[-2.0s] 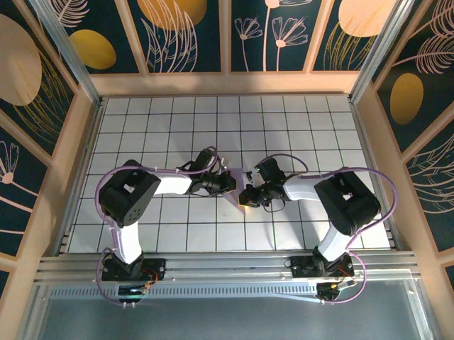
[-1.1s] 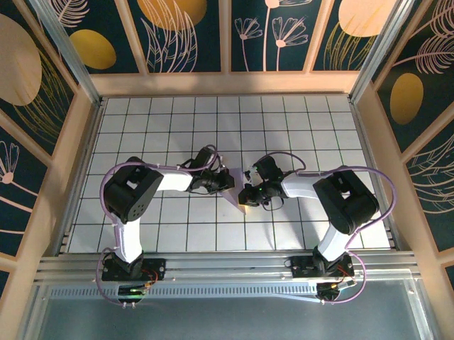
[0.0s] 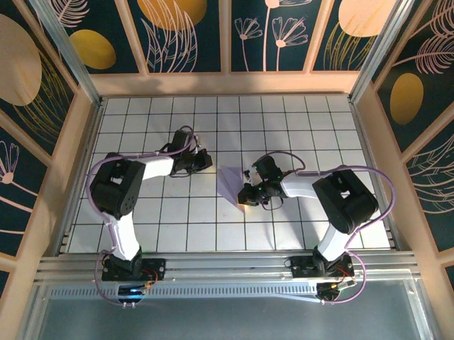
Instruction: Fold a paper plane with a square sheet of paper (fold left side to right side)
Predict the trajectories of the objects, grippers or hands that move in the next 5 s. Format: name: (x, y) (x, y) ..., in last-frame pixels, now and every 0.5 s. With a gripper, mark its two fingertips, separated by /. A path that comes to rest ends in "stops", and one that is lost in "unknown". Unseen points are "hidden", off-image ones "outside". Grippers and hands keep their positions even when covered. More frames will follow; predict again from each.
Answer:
robot's left gripper: (211, 163)/(211, 163) (230, 178)/(230, 178) (230, 179)/(230, 179) (229, 178)/(229, 178) (229, 178)/(229, 178) (229, 178)/(229, 178) (229, 179)/(229, 179) (229, 179)/(229, 179) (229, 179)/(229, 179) (222, 155)/(230, 153) (205, 161)/(215, 159)
robot's right gripper: (239, 203)/(239, 203) (239, 203)/(239, 203) (239, 203)/(239, 203) (233, 193)/(234, 193) (231, 191)/(231, 191) (232, 192)/(232, 192) (237, 202)/(237, 202) (242, 210)/(242, 210) (251, 217)/(251, 217) (247, 186)/(255, 187) (237, 186)/(243, 186)

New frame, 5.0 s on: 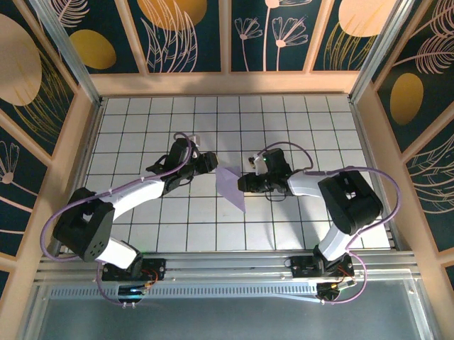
folded purple paper: (231, 187) (231, 186) (231, 184) (231, 171) (231, 147) (230, 149) (232, 147) (234, 144) (236, 142) stops
robot's left gripper: (205, 161)/(215, 159) (204, 161)/(214, 158) (203, 160)/(214, 157) (192, 151)/(204, 145) (219, 142)/(222, 141) (231, 144)/(232, 144) (230, 142)/(230, 142) (232, 139)/(232, 139) (236, 139)/(236, 139) (236, 140)/(237, 140) (221, 137)/(227, 136)
robot's right gripper: (237, 186)/(243, 186) (236, 187)/(241, 187) (236, 186)/(239, 187) (240, 165)/(240, 165) (243, 150)/(243, 150) (239, 153)/(239, 153) (245, 151)/(247, 150) (245, 165)/(250, 164) (240, 160)/(242, 159) (242, 154)/(242, 154) (244, 155)/(244, 155)

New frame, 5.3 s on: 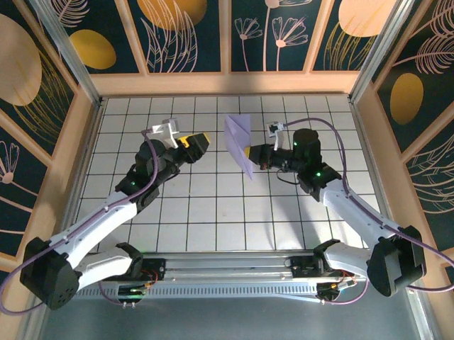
folded purple paper: (239, 142) (243, 153) (248, 163) (251, 171) (251, 171) (251, 171) (252, 172) (252, 172) (247, 177) (242, 182) (238, 186)
robot's left gripper: (195, 136)/(206, 134) (153, 144)/(170, 137) (143, 149)/(160, 139) (146, 150)/(164, 140) (166, 152)/(184, 144) (207, 163)/(219, 158) (231, 171)/(241, 166) (239, 167)/(244, 165) (236, 169)/(236, 169) (231, 176)/(231, 176) (233, 176)/(233, 176)
robot's right gripper: (245, 151)/(245, 151) (241, 144)/(242, 144) (248, 162)/(249, 162) (248, 180)/(250, 178) (235, 174)/(249, 169) (261, 162)/(281, 164) (282, 153)/(299, 162) (286, 152)/(302, 161) (277, 161)/(291, 167) (252, 182)/(263, 184) (241, 186)/(249, 186)

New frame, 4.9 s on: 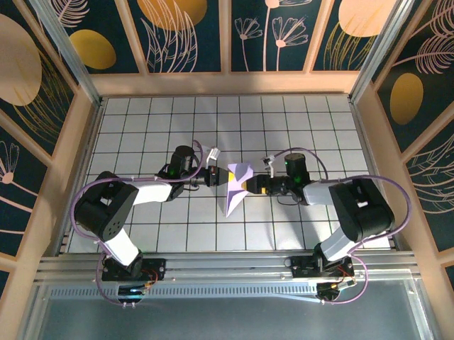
folded purple paper: (238, 186) (238, 189) (238, 191) (239, 190) (239, 188) (239, 188) (239, 188) (240, 188) (240, 188) (242, 188) (247, 187)
robot's left gripper: (233, 176)/(233, 176) (231, 178)/(231, 178) (230, 180)/(230, 180) (219, 177)/(227, 178) (226, 188)/(238, 195) (236, 203)/(248, 214) (236, 198)/(248, 207) (236, 199)/(242, 204) (235, 200)/(238, 203) (237, 200)/(237, 200) (243, 198)/(243, 198)
robot's right gripper: (242, 186)/(250, 186) (242, 185)/(247, 184) (243, 177)/(246, 176) (246, 177)/(246, 177) (248, 175)/(248, 175) (249, 176)/(249, 177) (249, 176)/(249, 177) (249, 176)/(249, 176) (249, 176)/(249, 176) (255, 172)/(259, 176) (279, 171)/(285, 176)

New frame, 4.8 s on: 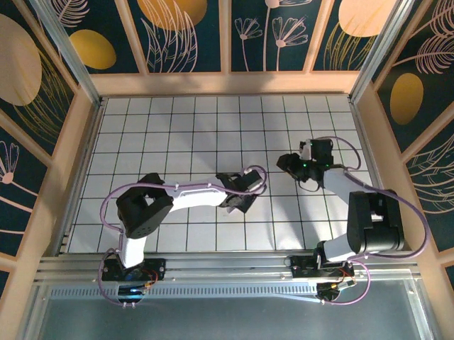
folded purple paper: (244, 190) (251, 183) (254, 182) (256, 181) (258, 181) stops
robot's left gripper: (241, 198)/(241, 198) (249, 191)/(249, 191) (252, 196)/(252, 196) (257, 195)/(257, 195) (258, 192)/(258, 192) (258, 192)/(258, 192) (257, 194)/(259, 192) (248, 189)/(253, 185) (252, 186)/(256, 183) (253, 184)/(253, 184) (251, 184)/(251, 184)
robot's right gripper: (277, 164)/(283, 169) (275, 183)/(281, 187) (266, 181)/(271, 185) (262, 178)/(266, 182) (262, 179)/(267, 183) (261, 177)/(265, 181) stops

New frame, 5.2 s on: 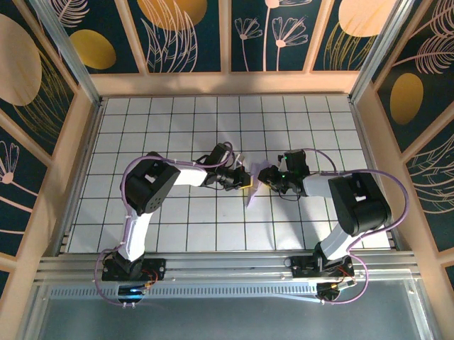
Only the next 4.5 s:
robot's left gripper: (251, 184)/(251, 184) (250, 182)/(250, 182) (251, 181)/(251, 181) (250, 181)/(250, 181) (250, 181)/(250, 181) (249, 181)/(249, 181) (246, 175)/(251, 174) (240, 187)/(243, 187) (244, 191)/(246, 191) (247, 194)/(248, 194)

